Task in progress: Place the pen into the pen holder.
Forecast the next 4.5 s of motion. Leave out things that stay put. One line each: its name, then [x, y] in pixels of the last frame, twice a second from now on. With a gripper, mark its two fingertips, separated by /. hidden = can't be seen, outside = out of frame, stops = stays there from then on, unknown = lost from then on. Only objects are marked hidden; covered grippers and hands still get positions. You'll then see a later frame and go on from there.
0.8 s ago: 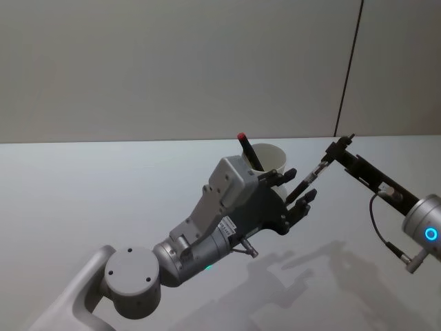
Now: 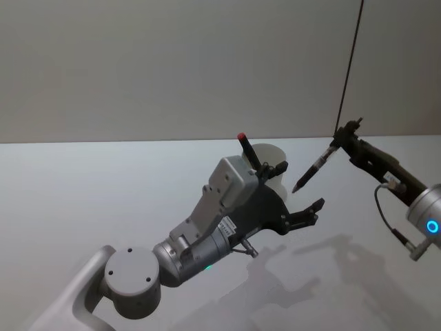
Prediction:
black pen with clear barrel: [327, 155] [328, 135] [316, 121] [306, 120] [297, 118] [290, 118] [284, 118] [275, 129] [258, 161] [258, 161]
right gripper: [336, 136]/[341, 130] [334, 117]/[340, 112] [321, 103]/[326, 98] [310, 102]/[315, 97] [300, 101]/[304, 96] [292, 101]/[296, 96] [287, 101]/[290, 97] [278, 105]/[284, 99] [266, 110]/[282, 103] [261, 114]/[284, 104]

